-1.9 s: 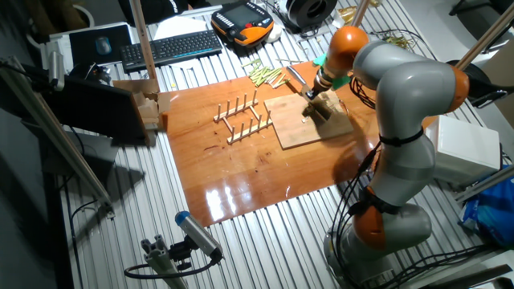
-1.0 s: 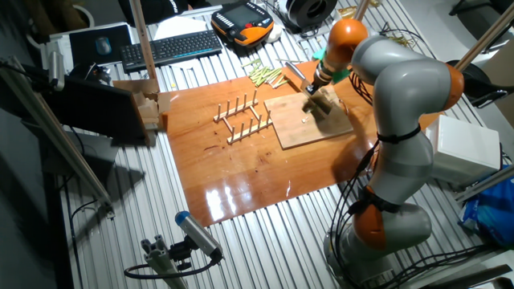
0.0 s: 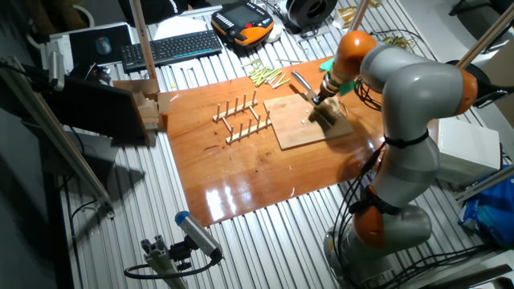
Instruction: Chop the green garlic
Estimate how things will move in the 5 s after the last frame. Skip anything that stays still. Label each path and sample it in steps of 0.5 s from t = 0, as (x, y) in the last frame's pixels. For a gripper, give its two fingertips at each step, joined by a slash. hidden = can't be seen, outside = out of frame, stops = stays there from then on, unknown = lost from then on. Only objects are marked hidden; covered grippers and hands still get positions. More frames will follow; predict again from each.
steel kitchen knife: (317, 102) (314, 96) (318, 92) (319, 96) (319, 100) (319, 101) (316, 98) stops

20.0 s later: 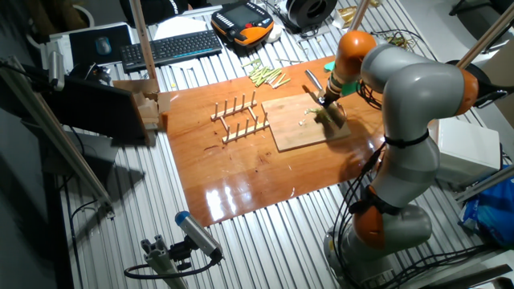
steel kitchen knife: (327, 102) (326, 104) (324, 104) (319, 100) (315, 96) (308, 95) (308, 97) (308, 96) (306, 93) (303, 89) (300, 86)
gripper: (323, 107)/(323, 107) (322, 109)/(322, 109) (322, 112)/(323, 111) (320, 109)/(321, 109) (314, 100)/(314, 100) (304, 99)/(304, 99) (304, 98)/(304, 98) (304, 98)/(304, 98) (304, 98)/(304, 97) (304, 98)/(304, 98) (296, 90)/(296, 90)

